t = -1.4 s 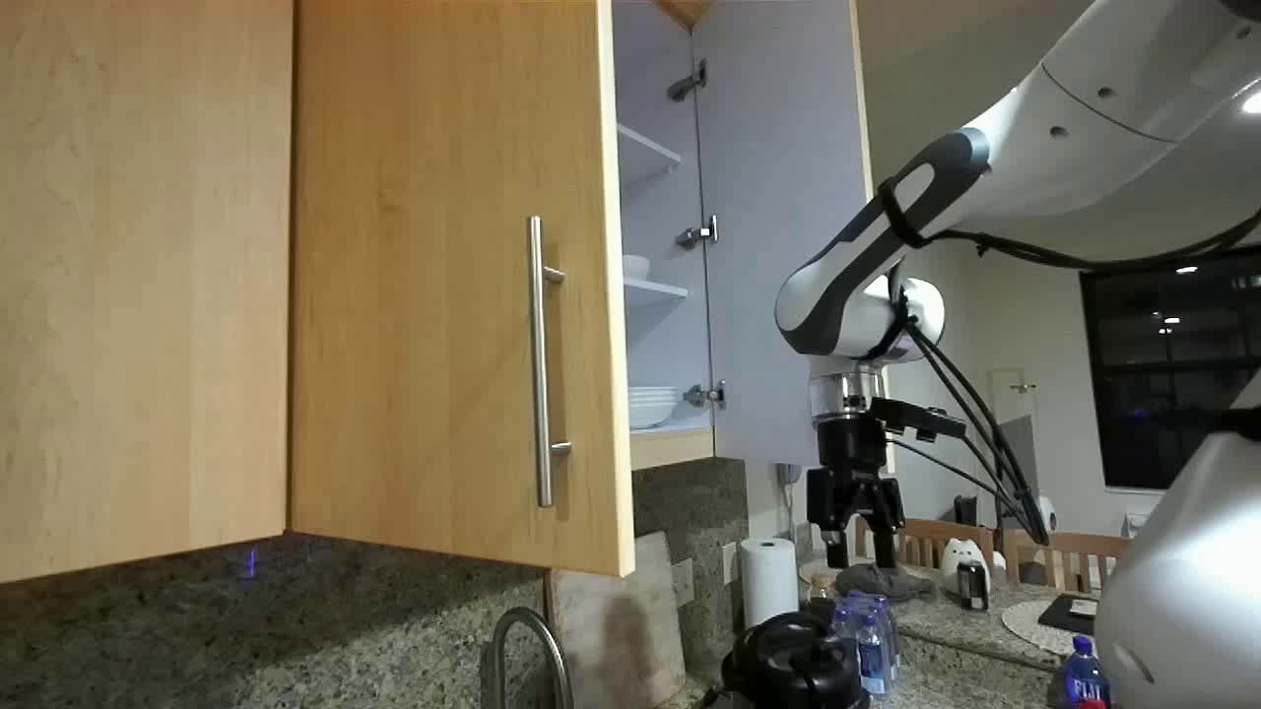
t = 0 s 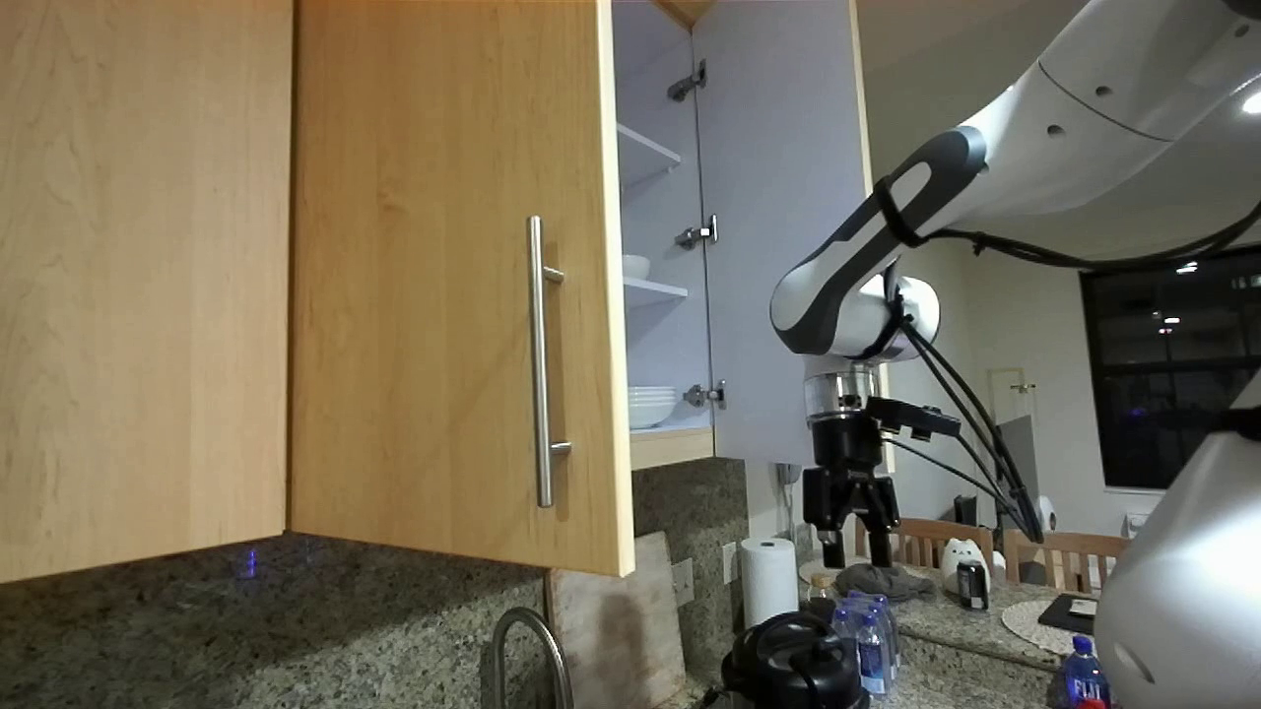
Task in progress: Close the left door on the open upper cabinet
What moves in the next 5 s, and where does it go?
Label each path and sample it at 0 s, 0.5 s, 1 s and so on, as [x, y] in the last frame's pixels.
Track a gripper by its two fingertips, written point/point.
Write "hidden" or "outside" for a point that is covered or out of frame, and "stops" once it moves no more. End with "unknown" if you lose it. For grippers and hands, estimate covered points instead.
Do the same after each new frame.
gripper: [882, 567]/[838, 569] [871, 539]/[834, 547] [878, 466]/[867, 481] [838, 386]/[838, 400] [808, 332]/[817, 348] [787, 272]/[804, 302] [746, 228]/[763, 264] [709, 189]/[723, 214] [655, 148]/[649, 167] [618, 135]/[607, 150] [594, 98]/[574, 105]

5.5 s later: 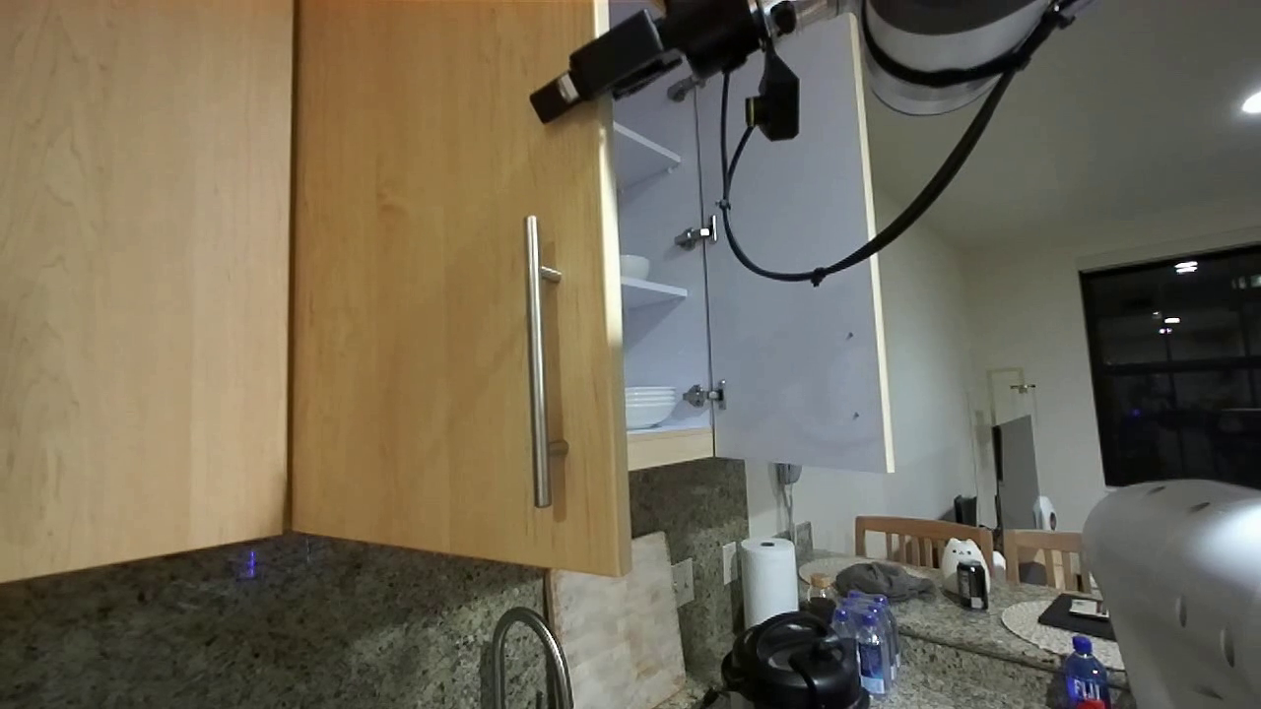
gripper: [571, 109]/[538, 110] [614, 121]/[569, 116] [660, 149]/[607, 144] [686, 215]/[634, 210] [674, 273]/[621, 269] [680, 284]/[624, 278] [684, 287]/[622, 282] [657, 269]/[591, 268] [626, 252]/[563, 259] [603, 239]/[544, 250] [595, 235]/[539, 243]

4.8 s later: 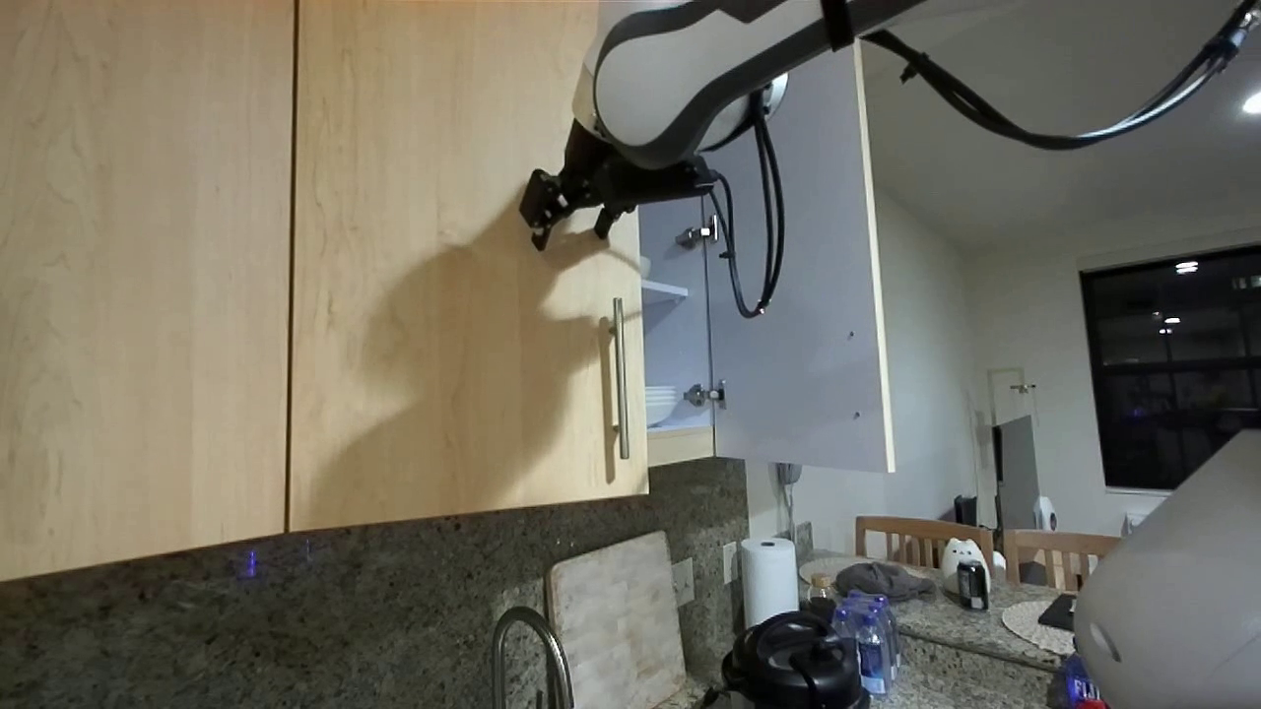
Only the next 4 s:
wooden cabinet door with metal handle: [463, 258] [456, 258] [447, 257] [439, 256] stops
gripper: [598, 235]/[541, 245] [588, 241]/[535, 246] [572, 258]/[524, 262] [555, 282]/[513, 285] [550, 264]/[515, 269] [594, 280]/[564, 284] [643, 393]/[607, 396] [696, 474]/[648, 475] [747, 488]/[690, 488]

